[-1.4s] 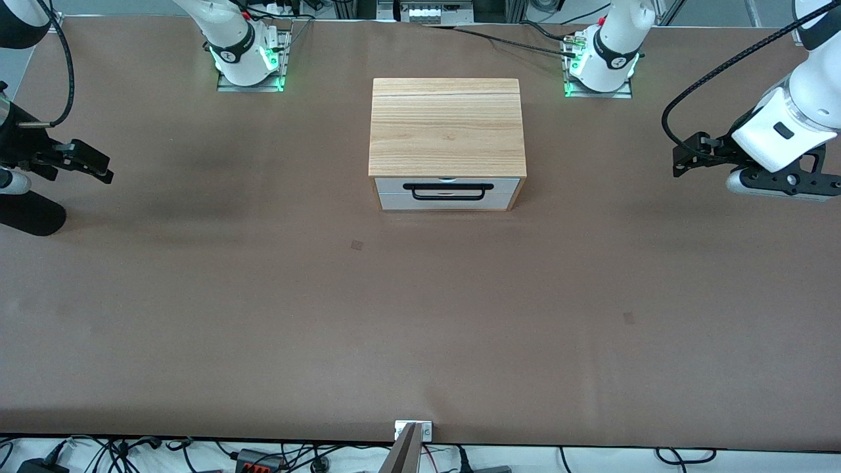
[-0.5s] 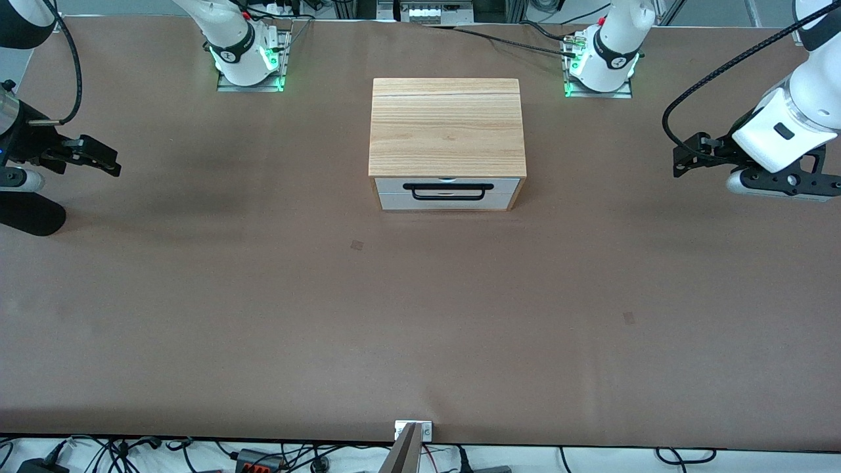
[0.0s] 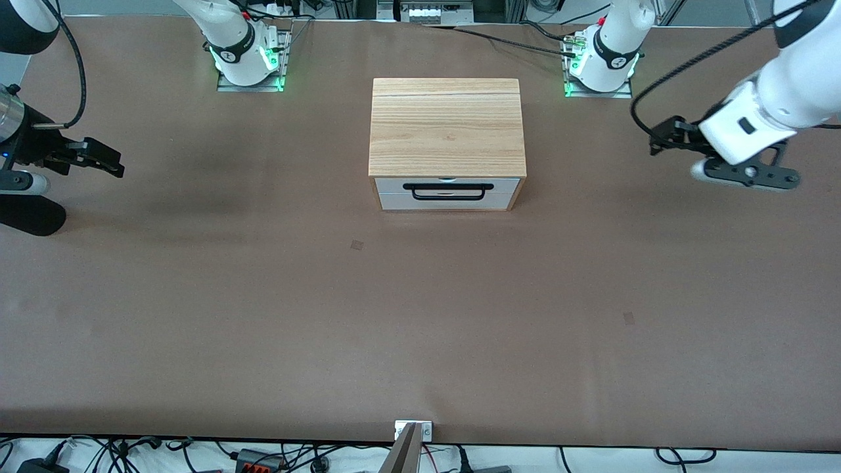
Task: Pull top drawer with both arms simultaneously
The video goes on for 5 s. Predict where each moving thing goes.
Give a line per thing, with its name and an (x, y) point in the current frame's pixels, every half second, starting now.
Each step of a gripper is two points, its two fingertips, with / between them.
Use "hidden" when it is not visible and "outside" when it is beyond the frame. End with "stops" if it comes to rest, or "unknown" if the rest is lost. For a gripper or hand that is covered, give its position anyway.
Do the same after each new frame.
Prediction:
robot's left gripper: (654, 151)/(704, 158) (590, 120)/(629, 133) (529, 174)/(559, 184) (500, 181)/(513, 195) (491, 188)/(494, 201) (485, 191)/(485, 205) (480, 193)/(479, 201) (475, 189)/(475, 195) stops
robot's right gripper: (70, 171)/(119, 173) (129, 194)/(174, 192) (225, 227)/(264, 219) (312, 228)/(339, 221) (370, 230)/(386, 217) (405, 221)/(412, 208) (416, 201)/(421, 187) (419, 200)/(420, 185) (429, 197)/(429, 187) stops

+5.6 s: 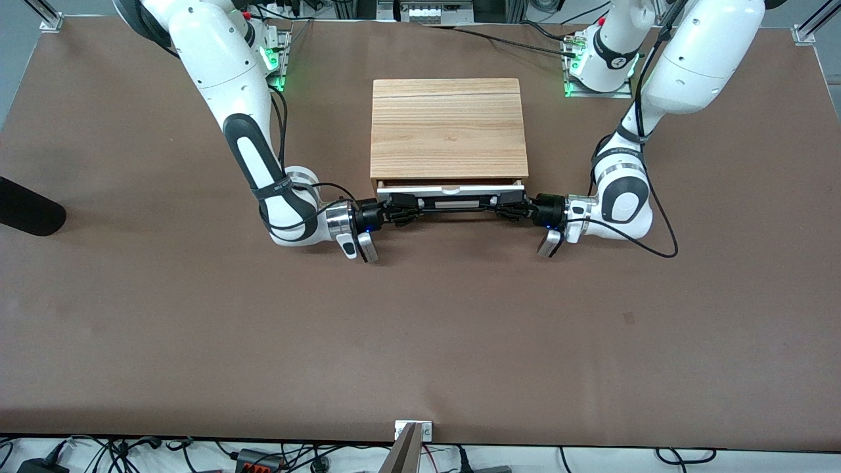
white-fronted wooden drawer with black handle: (449, 191) (451, 200) (452, 208) (452, 214) stops
robot's left gripper: (479, 202)/(479, 205) (481, 219)/(480, 222) (483, 234)/(483, 236) (483, 245)/(482, 247) (484, 249)/(484, 251) (497, 253)/(494, 262) (512, 244)/(515, 257) (559, 230)/(576, 246) (615, 199)/(646, 218) (669, 164)/(713, 187) (690, 174)/(747, 181)
robot's right gripper: (435, 206)/(435, 203) (436, 223)/(436, 220) (438, 237)/(438, 234) (436, 248)/(437, 238) (431, 253)/(432, 238) (431, 253)/(432, 237) (427, 254)/(429, 239) (409, 259)/(418, 243) (371, 265)/(392, 253) (274, 244)/(307, 233) (172, 235)/(214, 229)

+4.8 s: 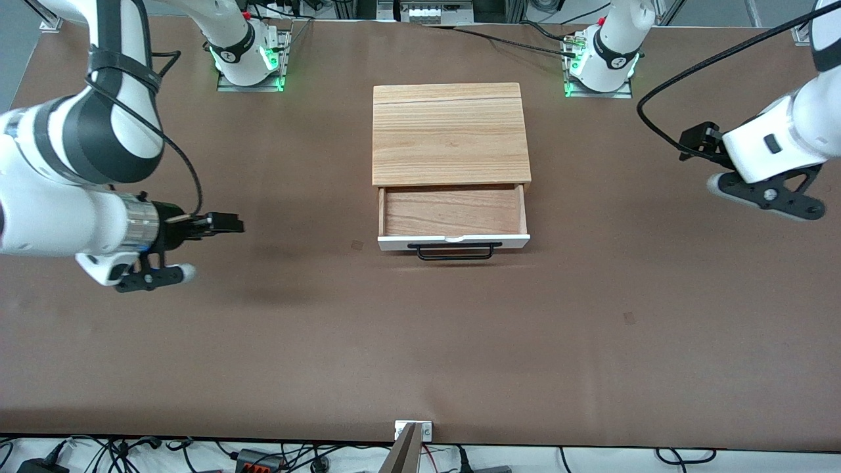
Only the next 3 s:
robot's left gripper: (684, 157)/(738, 174) (679, 183)/(731, 186) (666, 177)/(718, 180) stops
robot's right gripper: (198, 234)/(237, 227) (131, 241)/(178, 239) (54, 241)/(106, 242) (43, 222)/(95, 223) (40, 210)/(93, 212) (59, 186)/(108, 189) (61, 177)/(110, 181)

